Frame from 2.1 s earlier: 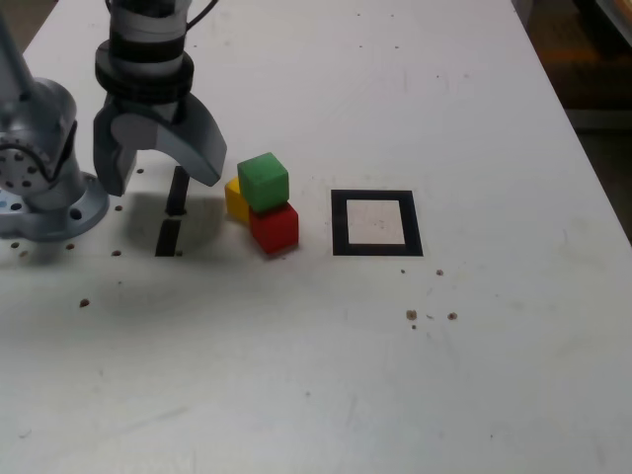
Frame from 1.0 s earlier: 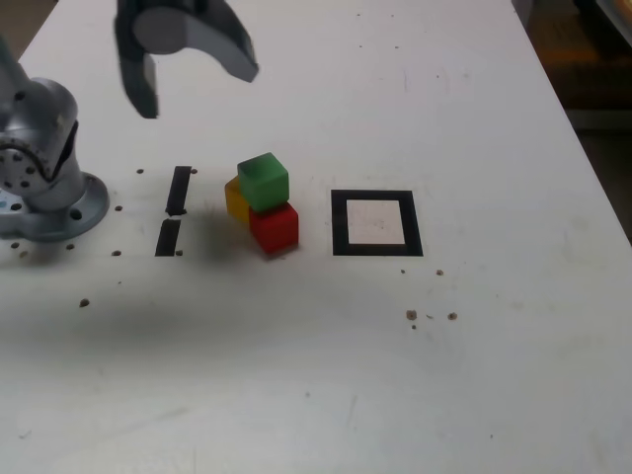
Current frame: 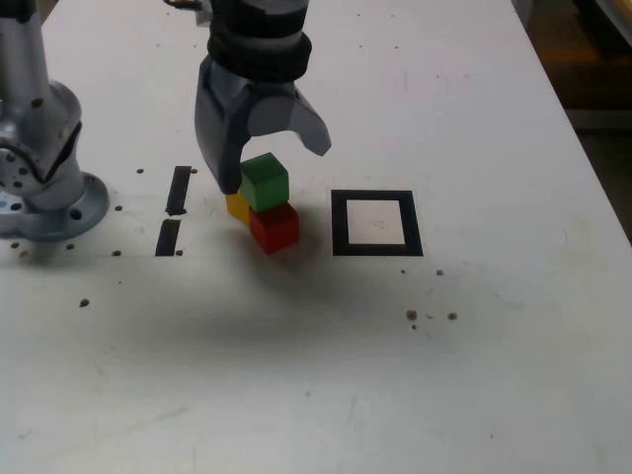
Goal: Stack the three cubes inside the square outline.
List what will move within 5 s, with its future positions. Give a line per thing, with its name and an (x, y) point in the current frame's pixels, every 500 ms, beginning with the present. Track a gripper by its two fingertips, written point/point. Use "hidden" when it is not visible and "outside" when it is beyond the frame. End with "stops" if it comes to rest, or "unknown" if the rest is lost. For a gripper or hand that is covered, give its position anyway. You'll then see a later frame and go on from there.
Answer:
green cube: (263, 182) (263, 183) (292, 152) (330, 118) (357, 142) (361, 153) stops
gripper: (297, 174)/(228, 180) (266, 194)/(237, 199) (277, 146)/(258, 150) (329, 134)/(310, 133) (365, 155)/(340, 154) (412, 154)/(338, 149) (332, 162)/(250, 160) (301, 212)/(220, 222) (303, 218)/(234, 237) (280, 235)/(241, 247) (268, 223)/(248, 229)

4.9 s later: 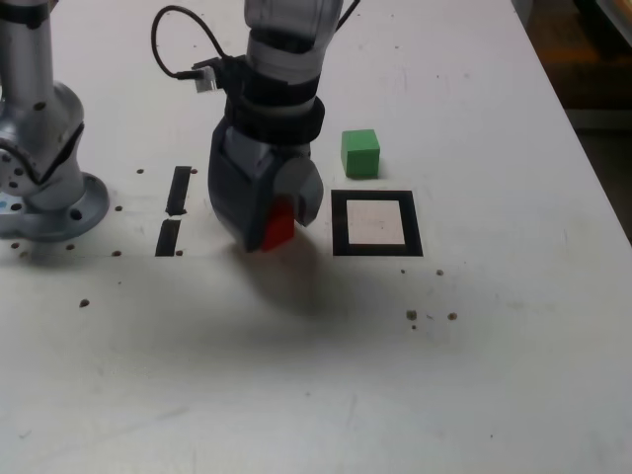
red cube: (271, 221) (357, 184) (373, 196) (374, 204) (374, 209) stops
yellow cube: hidden (244, 195) (244, 195) (244, 195) (244, 195) (244, 195) (244, 195) (244, 195) (246, 182) (252, 150) (300, 120)
gripper: (267, 231)/(246, 237) (355, 193)/(332, 194) (376, 202)/(353, 202) (384, 214)/(350, 213) (419, 221)/(344, 216) (359, 148)/(266, 139) (269, 193)/(192, 157) (275, 222)/(211, 189) (244, 210)/(220, 197) (242, 178)/(232, 173) (275, 120)/(262, 118)

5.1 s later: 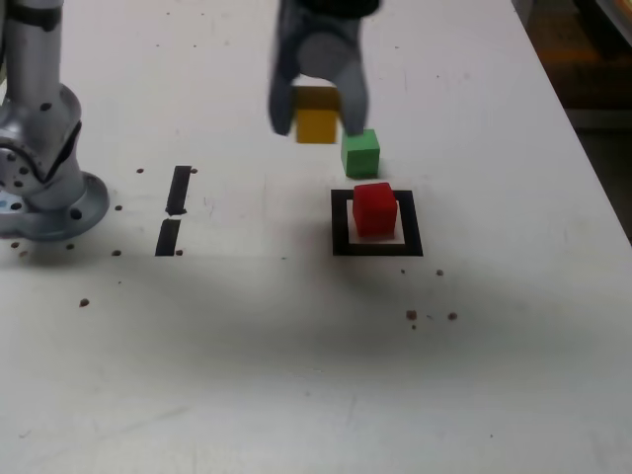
yellow cube: (316, 115) (394, 116) (388, 161) (383, 167) (378, 173) (375, 179) (376, 185) stops
gripper: (306, 128)/(294, 125) (384, 131)/(372, 129) (376, 174)/(364, 173) (367, 184)/(355, 182) (376, 190)/(356, 187) (382, 199)/(349, 194) (430, 203)/(350, 192) (414, 154)/(326, 145) (396, 128)/(320, 117) (364, 168)/(324, 163) (350, 153)/(338, 152)

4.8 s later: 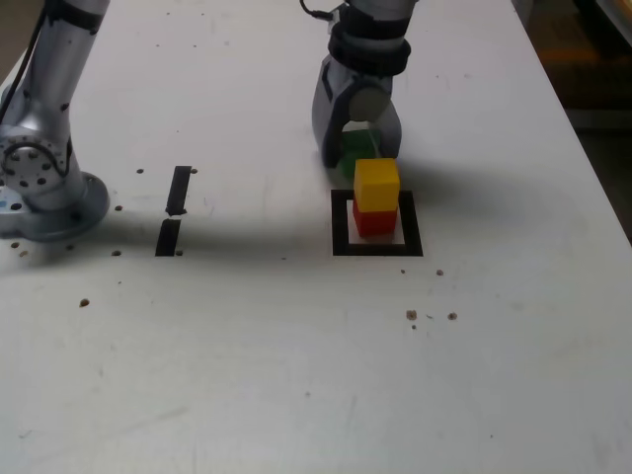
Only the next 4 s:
green cube: (358, 155) (361, 141) (363, 127) (370, 135) (377, 152) (375, 158) stops
gripper: (354, 164)/(336, 162) (352, 70)/(340, 70) (356, 118)/(343, 117) (365, 152)/(351, 150) (388, 166)/(353, 161) (429, 169)/(341, 154) (342, 89)/(241, 79) (285, 156)/(193, 146) (206, 211)/(119, 189)

